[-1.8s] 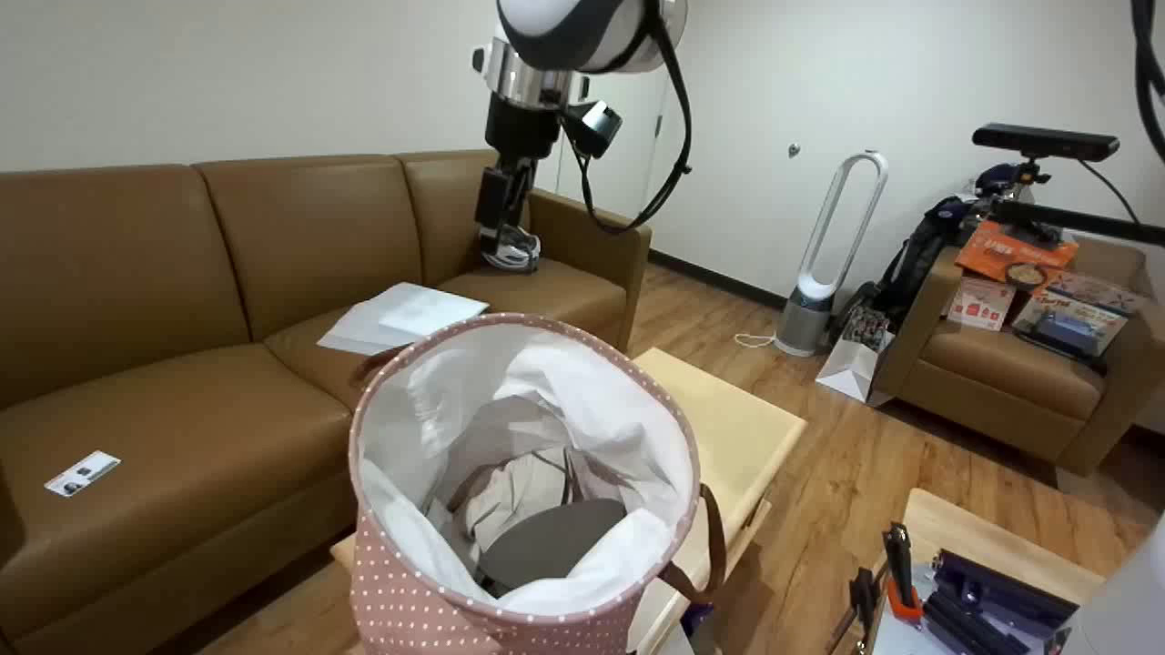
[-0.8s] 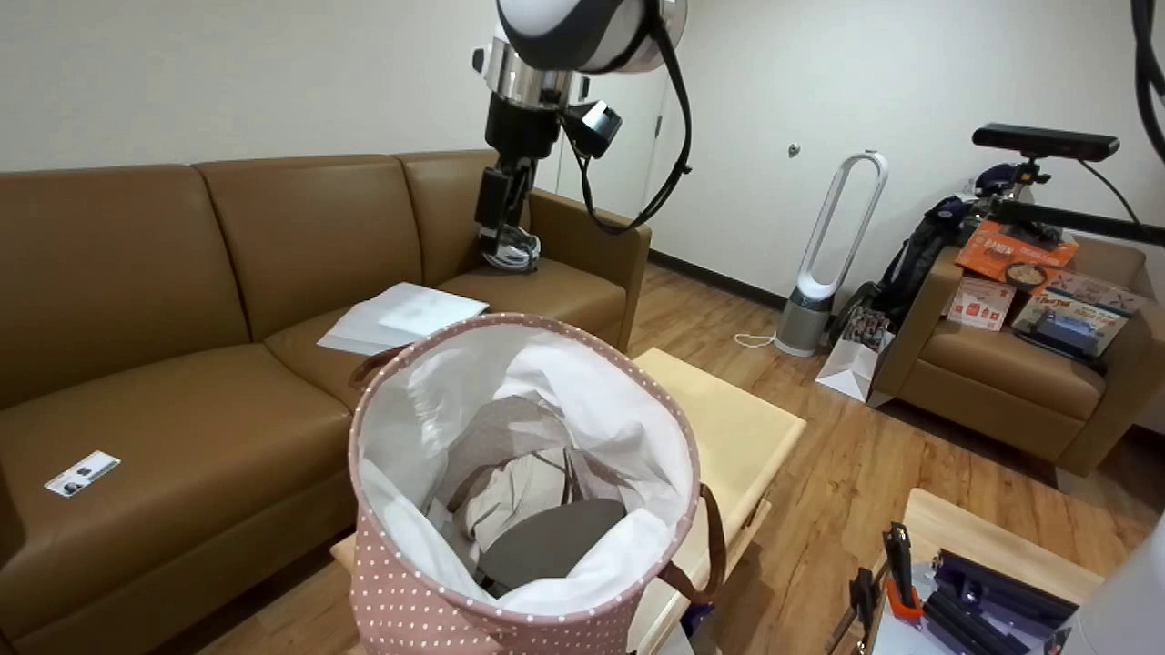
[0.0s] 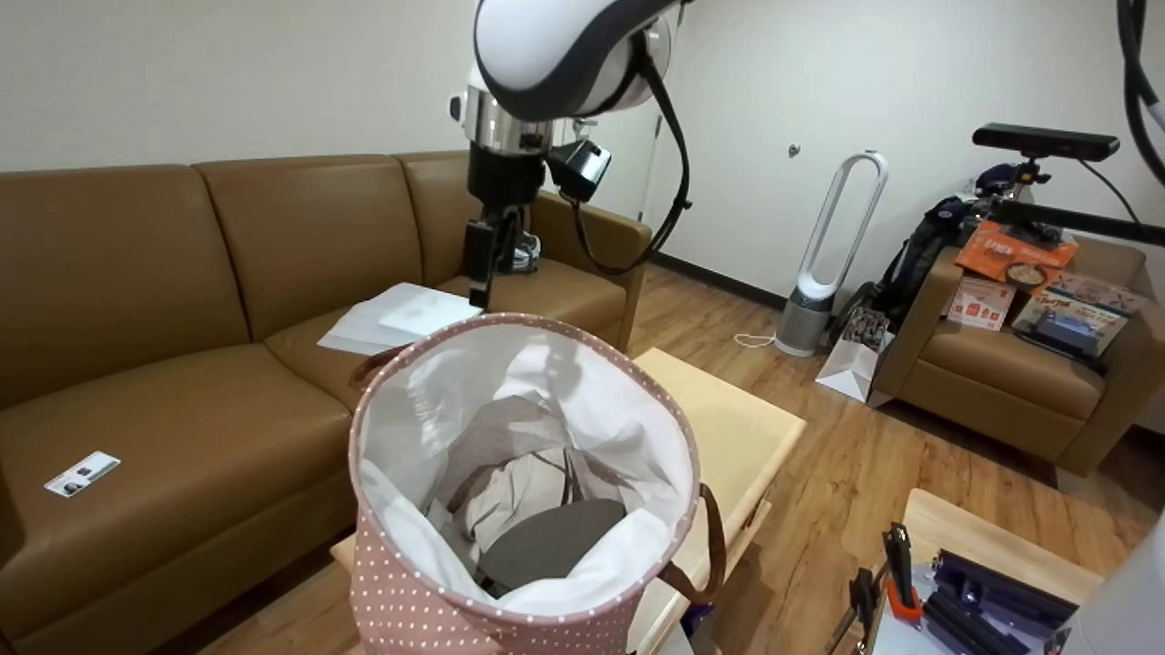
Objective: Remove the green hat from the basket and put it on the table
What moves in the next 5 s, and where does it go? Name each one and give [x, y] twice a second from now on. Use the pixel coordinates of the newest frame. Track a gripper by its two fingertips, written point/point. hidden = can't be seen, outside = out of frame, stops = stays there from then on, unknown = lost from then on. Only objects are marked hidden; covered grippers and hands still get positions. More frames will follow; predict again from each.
gripper: [503, 272]/[480, 304] [522, 370]/[481, 412] [521, 453]/[471, 504] [490, 471]/[436, 520] [520, 481]/[474, 535] [531, 500]/[493, 559] [511, 516]/[480, 579] [488, 482]/[460, 541] [468, 389]/[436, 449] [492, 427]/[468, 490] [512, 474]/[497, 538]

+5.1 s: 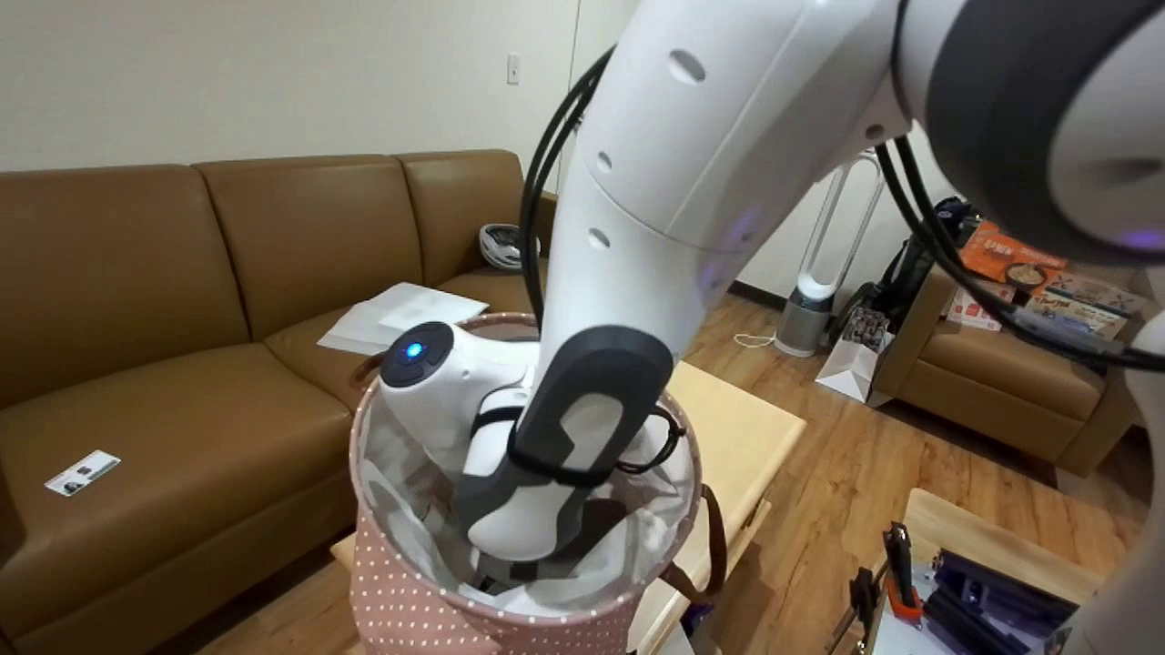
gripper: [524, 475]/[510, 539] [523, 518]/[508, 582] [502, 550]/[491, 584] [485, 535]/[484, 538] [479, 505]/[468, 526] [486, 493]/[465, 540] [489, 499]/[465, 554] [495, 495]/[475, 544] [495, 482]/[480, 523] [503, 426]/[486, 479] [508, 424]/[489, 476]

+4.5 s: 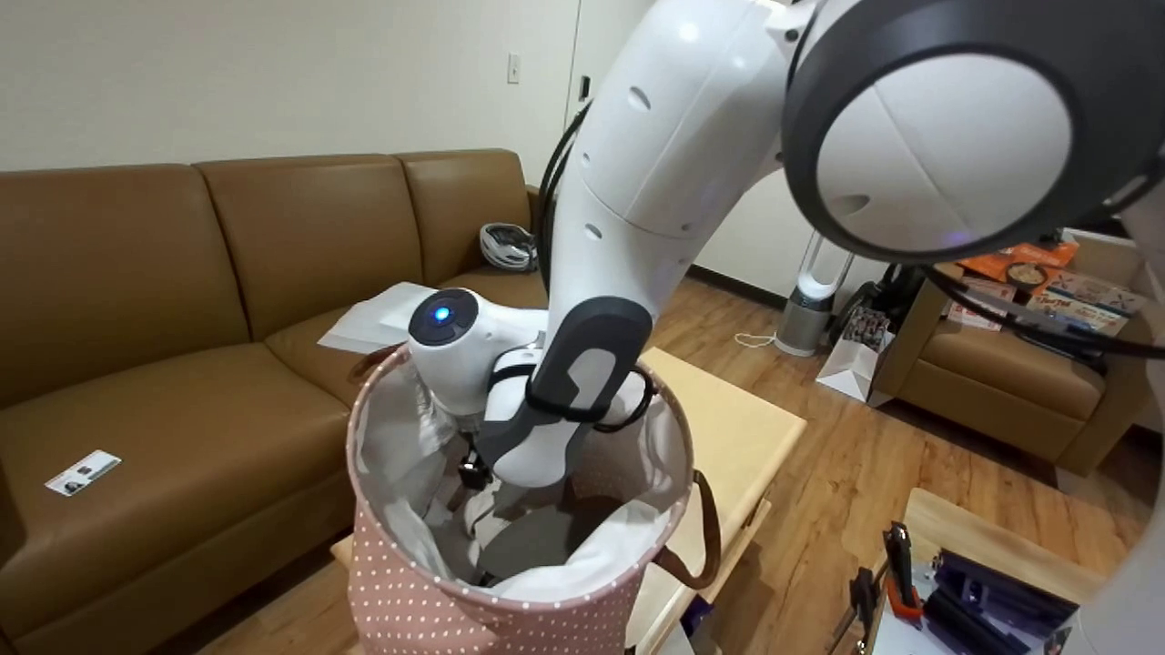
green hat: [550, 553] [550, 553] [550, 553] [550, 553] [550, 553] [550, 553] [550, 559] [546, 553] [519, 505] [500, 436] [512, 347]
gripper: [503, 424]/[486, 477] [507, 425]/[489, 478] [514, 462]/[496, 514] [537, 492]/[524, 544] [542, 502]/[533, 555] [551, 521]/[547, 575] [557, 546]/[554, 583] [548, 560]/[547, 570] [500, 488]/[499, 489] [467, 371]/[466, 372] [467, 262]/[466, 263]

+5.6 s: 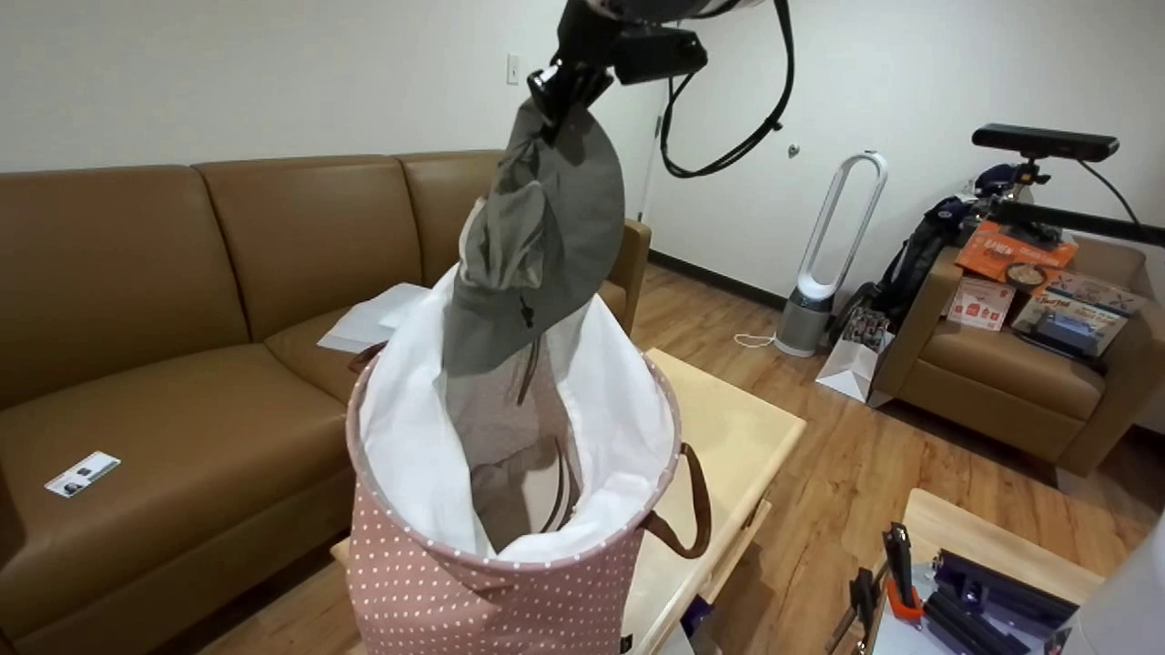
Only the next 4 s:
green hat: [535, 235] [611, 199] [672, 220] hidden hidden hidden [648, 495] stops
gripper: [548, 138]/[547, 138] [650, 93]/[649, 93] [644, 156]/[643, 156] [578, 295]/[578, 295] [587, 387]/[586, 387] [618, 405]/[617, 405] [633, 411]/[621, 415] [605, 376]/[572, 383] [626, 295]/[591, 306]

